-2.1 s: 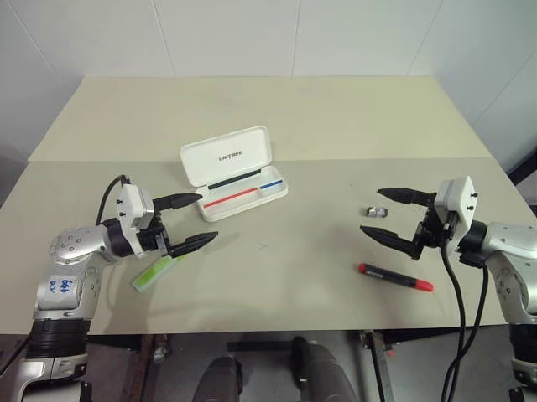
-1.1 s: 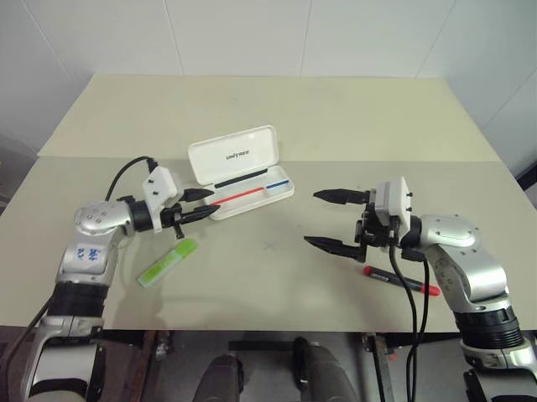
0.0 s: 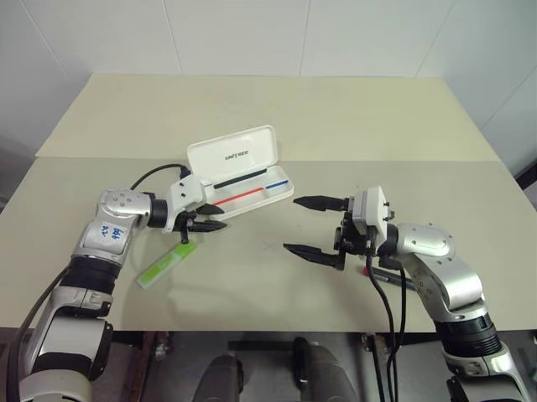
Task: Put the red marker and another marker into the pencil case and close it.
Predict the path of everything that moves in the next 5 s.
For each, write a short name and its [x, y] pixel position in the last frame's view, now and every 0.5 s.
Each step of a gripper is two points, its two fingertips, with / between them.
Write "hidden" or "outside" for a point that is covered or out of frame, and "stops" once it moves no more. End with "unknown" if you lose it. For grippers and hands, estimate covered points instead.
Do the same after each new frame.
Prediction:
white pencil case: [241, 173] [242, 173] [243, 173] [245, 173] [264, 192] [281, 216] stops
left gripper: [225, 212]/[227, 224] [226, 212]/[229, 223] [228, 211]/[231, 220] [230, 211]/[232, 218] [240, 229]/[242, 237] [249, 253]/[250, 260] [250, 248]/[250, 261] [252, 234]/[252, 264] [243, 213]/[241, 256] [225, 211]/[222, 255] [207, 208]/[203, 253]
right gripper: [293, 201]/[283, 245] [293, 200]/[283, 244] [293, 198]/[282, 243] [294, 197]/[282, 243] [295, 198]/[286, 245] [298, 201]/[290, 247] [301, 203]/[292, 249] [305, 206]/[297, 251] [333, 216]/[325, 256] [364, 239]/[357, 269] [396, 262]/[390, 282]

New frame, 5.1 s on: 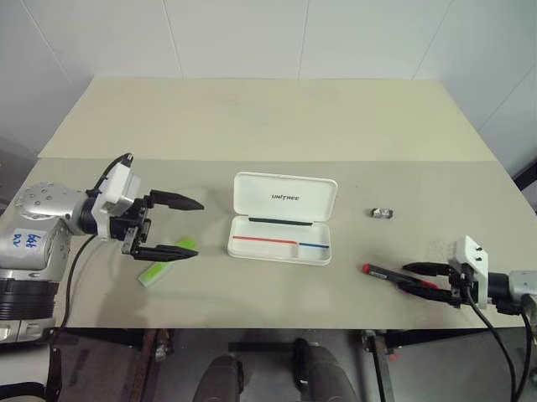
red and black marker: [401, 281] [358, 252] [305, 224] [282, 228] [278, 235] stops
green highlighter: [167, 263] [167, 263] [167, 263] [165, 264] [162, 266] [162, 266] [162, 266] [165, 265] [168, 257] [189, 240] [213, 231]
left gripper: [204, 208]/[199, 253] [199, 208]/[195, 253] [191, 214]/[190, 256] [198, 215]/[200, 257] [202, 217]/[207, 258] [183, 226]/[199, 262] [146, 247]/[174, 273] [139, 259]/[164, 279] [152, 257]/[166, 269] [176, 241]/[185, 253] [199, 227]/[204, 243]
right gripper: [402, 267]/[397, 285] [359, 247]/[356, 259] [309, 219]/[306, 232] [281, 220]/[281, 234] [272, 215]/[276, 245] [285, 201]/[287, 247] [318, 193]/[315, 238] [319, 189]/[314, 235] [317, 188]/[311, 233] [315, 192]/[310, 238] [315, 205]/[309, 249]

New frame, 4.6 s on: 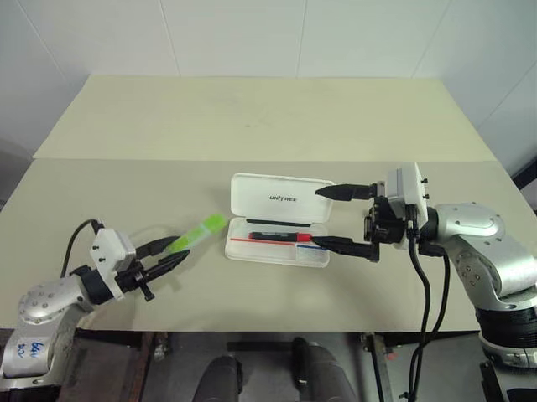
green highlighter: [195, 236] [218, 229] [249, 240] [260, 249] [265, 247] [270, 245] [274, 243] [271, 245] [269, 248] [265, 248] [263, 250]
left gripper: [181, 237]/[190, 250] [204, 224]/[207, 241] [236, 234]/[237, 249] [245, 240]/[247, 255] [251, 237]/[252, 253] [256, 234]/[257, 251] [261, 232]/[261, 249] [261, 229]/[260, 254] [264, 215]/[259, 255] [263, 195]/[253, 240] [244, 188]/[241, 232]
right gripper: [315, 193]/[310, 239] [315, 209]/[309, 252] [335, 213]/[323, 257] [338, 215]/[324, 259] [338, 214]/[323, 258] [339, 213]/[322, 256] [339, 212]/[321, 255] [338, 211]/[321, 254] [355, 203]/[340, 244] [385, 186]/[375, 221] [373, 196]/[365, 225]

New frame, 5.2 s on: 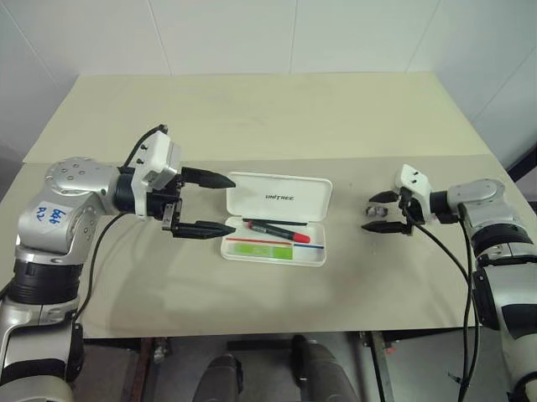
small gray eraser: [376, 211] [373, 208] [358, 210] [322, 237] [315, 244] [309, 250] stops
left gripper: [236, 185]/[236, 229] [227, 184]/[229, 229] [235, 195]/[235, 238] [234, 210]/[235, 251] [235, 211]/[237, 252] [235, 213]/[239, 253] [231, 205]/[236, 246] [211, 203]/[216, 233] [210, 204]/[210, 209] [220, 189]/[220, 193] [230, 174]/[230, 178]
right gripper: [368, 200]/[361, 226] [366, 204]/[363, 213] [349, 206]/[347, 214] [316, 230]/[312, 243] [308, 230]/[305, 254] [300, 230]/[299, 265] [318, 216]/[315, 256] [368, 201]/[357, 240] [366, 194]/[353, 234] [362, 195]/[349, 235] [359, 195]/[345, 236]

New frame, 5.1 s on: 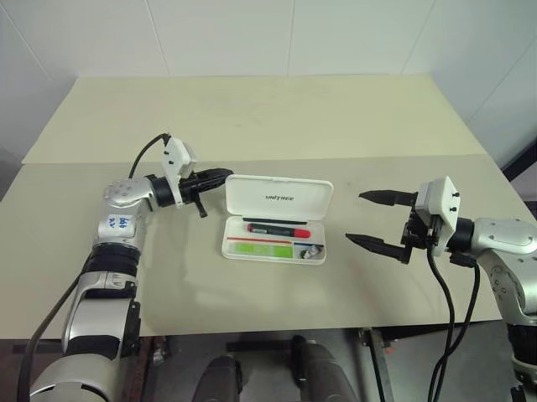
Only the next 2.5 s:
white pencil case: [277, 219] [277, 238] stops
left gripper: [232, 171]/[232, 175] [243, 202]/[243, 205] [258, 233]/[258, 236] [268, 234]/[268, 237] [227, 207]/[232, 223] [203, 187]/[216, 221]
right gripper: [358, 195]/[344, 236] [357, 198]/[344, 237] [357, 203]/[341, 242] [356, 204]/[340, 244] [354, 201]/[338, 238] [369, 195]/[355, 233]

